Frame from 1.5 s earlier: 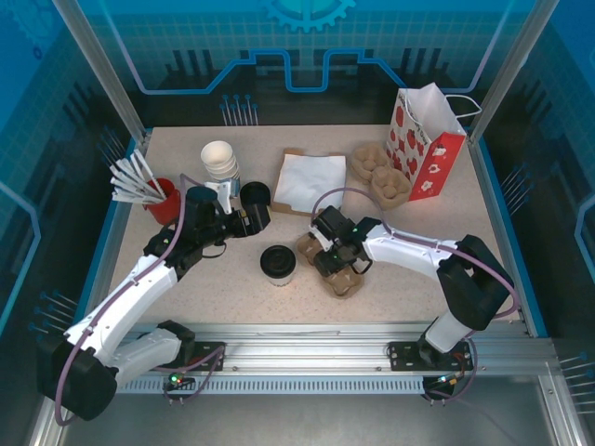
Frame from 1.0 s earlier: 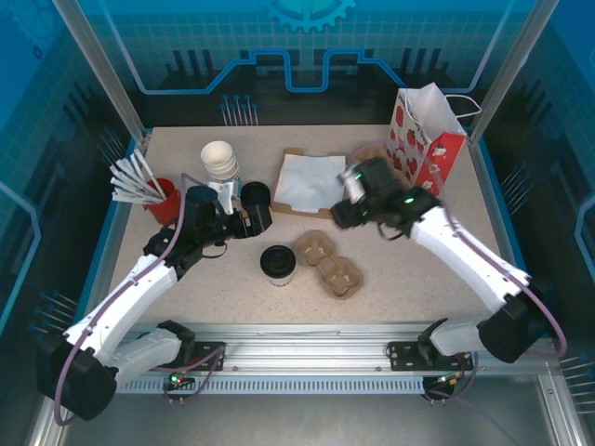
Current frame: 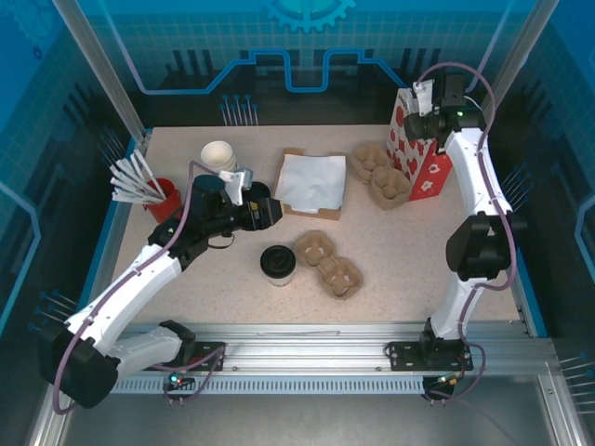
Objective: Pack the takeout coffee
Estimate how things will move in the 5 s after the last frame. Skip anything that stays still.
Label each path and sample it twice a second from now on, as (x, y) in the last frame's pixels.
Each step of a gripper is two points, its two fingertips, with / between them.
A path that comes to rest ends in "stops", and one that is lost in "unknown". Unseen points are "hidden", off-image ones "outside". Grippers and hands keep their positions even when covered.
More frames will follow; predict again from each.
red and white paper bag: (424, 143) (442, 143) (460, 143) (444, 170) (410, 206) (385, 211) (367, 202) (364, 199) (372, 200) stops
cardboard tray of white napkins: (310, 183) (310, 183) (310, 183) (310, 183) (310, 183) (310, 183) (305, 179) (297, 174) stops
robot's left gripper: (263, 208)/(283, 207) (265, 209)/(284, 208) (264, 209)/(284, 207) (263, 208)/(283, 207) (262, 208)/(282, 208) (262, 209)/(282, 209) (261, 212)/(281, 212) (261, 212)/(281, 212) (261, 212)/(281, 212) (255, 217)/(277, 217) (242, 226)/(267, 223)
robot's right gripper: (411, 127)/(431, 122) (419, 123)/(423, 122) (446, 120)/(447, 120) (435, 153)/(437, 153) (402, 203)/(403, 202) (378, 207)/(379, 206) (360, 190)/(360, 190) (366, 195)/(366, 194) (364, 211)/(381, 193) (348, 267)/(366, 249) (327, 273)/(344, 259)

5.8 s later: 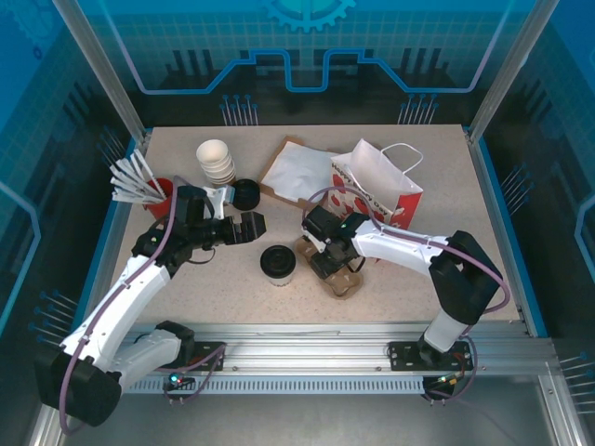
brown pulp cup carrier: (328, 264) (328, 264) (327, 264) (325, 251) (331, 204) (342, 142) (376, 121) (386, 130) (383, 135) (379, 140) (378, 147)
robot's left gripper: (240, 227)/(265, 223) (240, 228)/(265, 224) (240, 230)/(265, 226) (240, 229)/(265, 225) (229, 214)/(253, 208) (251, 186)/(272, 182) (301, 146)/(322, 152) (343, 146)/(356, 153) (348, 150)/(353, 152) stops
robot's right gripper: (322, 269)/(334, 260) (321, 270)/(334, 260) (322, 267)/(331, 260) (325, 259)/(333, 253) (303, 215)/(310, 207) (335, 148)/(344, 141) (378, 123)/(389, 119) (383, 137)/(393, 134) (381, 136)/(391, 133) (374, 147)/(382, 143) (375, 154)/(383, 149)

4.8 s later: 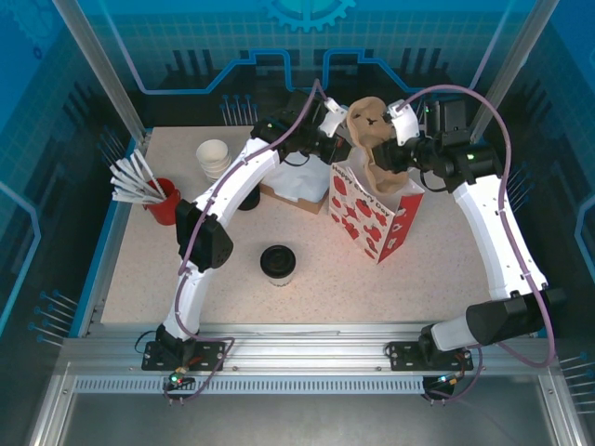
brown pulp cup carrier: (377, 146) (378, 149) (380, 155) (383, 164) (383, 172) (382, 177) (381, 180) (379, 181) (377, 184) stops
robot's left gripper: (350, 153)/(351, 153) (350, 152)/(351, 152) (350, 152)/(351, 152) (348, 151)/(349, 151) (348, 150)/(348, 150) (348, 150)/(348, 151) (348, 150)/(348, 150) (344, 148)/(348, 150) (342, 146)/(347, 149) stops
robot's right gripper: (374, 151)/(383, 146) (375, 154)/(384, 149) (377, 159)/(386, 154) (380, 166)/(388, 162) (381, 177)/(389, 173) (378, 182)/(386, 178) (376, 184)/(385, 180) (377, 186)/(385, 182) (375, 189)/(383, 184) stops

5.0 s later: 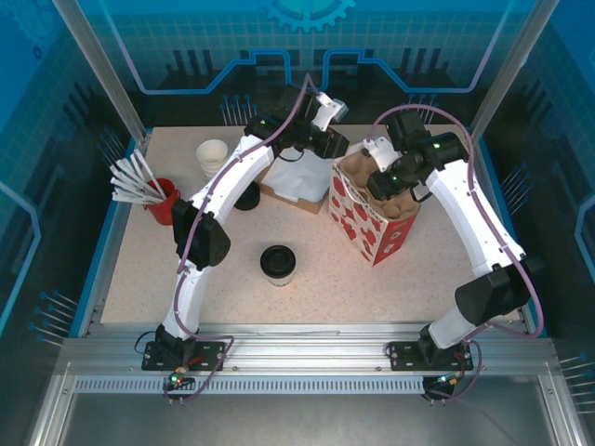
brown pulp cup carrier: (377, 188) (377, 191) (378, 197) (377, 204) hidden hidden hidden hidden hidden hidden hidden
robot's left gripper: (341, 144)/(348, 148) (337, 132)/(351, 138) (322, 126)/(340, 133) (295, 154)/(313, 160) (285, 164)/(303, 169) (284, 167)/(302, 172) (281, 173)/(300, 178) (279, 174)/(297, 180) (275, 183)/(294, 189) (256, 207)/(277, 211) (204, 229)/(230, 218)
robot's right gripper: (375, 191)/(383, 186) (374, 195)/(382, 190) (371, 201)/(380, 195) (370, 210)/(378, 205) (366, 219)/(374, 215) (363, 228)/(372, 223) (361, 234)/(375, 226) (360, 224)/(377, 214) (361, 200)/(381, 189) (357, 166)/(381, 150) (274, 245)/(290, 215)

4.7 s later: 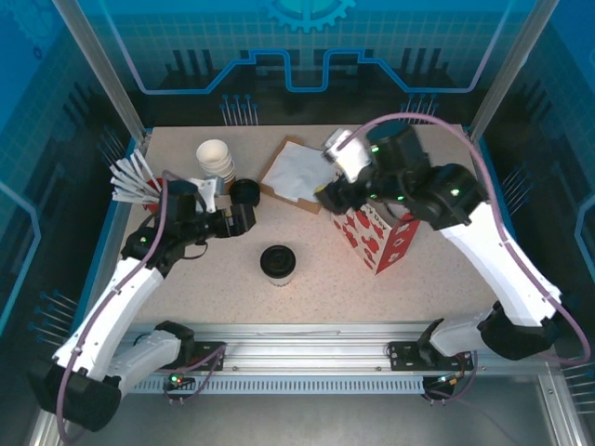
coffee cup with black lid: (278, 266) (278, 266) (278, 266) (278, 266) (287, 266) (297, 266) (304, 266) (305, 266) (306, 265) (305, 260) (299, 239)
robot's left gripper: (230, 216)/(254, 213) (200, 233)/(228, 221) (198, 236)/(225, 225) (198, 237)/(225, 225) (199, 237)/(226, 226) (202, 237)/(228, 226) (204, 236)/(229, 225) (205, 236)/(229, 226) (206, 236)/(230, 226) (206, 236)/(230, 226) (221, 229)/(242, 219)
robot's right gripper: (320, 190)/(340, 167) (271, 263)/(287, 232) (270, 272)/(284, 243) (269, 273)/(282, 246) (272, 273)/(284, 248) (282, 273)/(293, 249) (299, 271)/(313, 247) (301, 272)/(314, 248) (302, 271)/(315, 248) (303, 268)/(314, 249) (302, 252)/(313, 232)

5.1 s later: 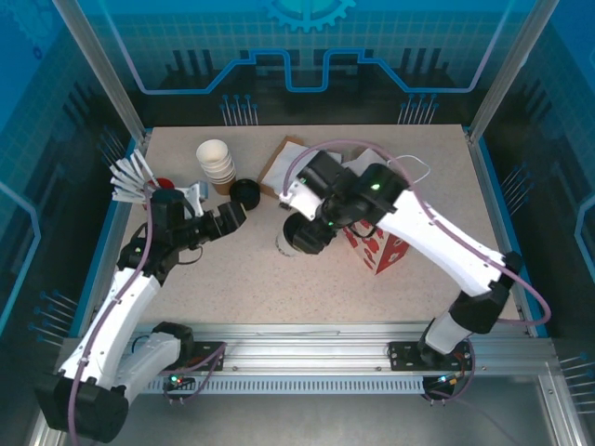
coffee cup with black lid: (297, 235) (338, 154) (389, 157) (392, 177) (392, 192) (391, 201) (389, 205) (388, 208) (387, 212) (388, 216) (387, 218)
robot's left gripper: (224, 221)/(244, 212) (269, 166)/(292, 166) (322, 148)/(342, 158) (346, 158)/(358, 166) (345, 159)/(358, 168) (345, 157)/(358, 167) (344, 157)/(358, 167) (342, 156)/(356, 166) (341, 154)/(356, 164) (340, 151)/(356, 162) (338, 148)/(354, 159)
robot's right gripper: (302, 242)/(314, 221) (350, 167)/(370, 150) (394, 166)/(417, 157) (395, 183)/(417, 173) (387, 197)/(407, 185) (383, 203)/(403, 192) (382, 205)/(402, 194) (383, 211)/(402, 200) (381, 217)/(399, 207) (380, 221)/(399, 211) (379, 225)/(397, 216)

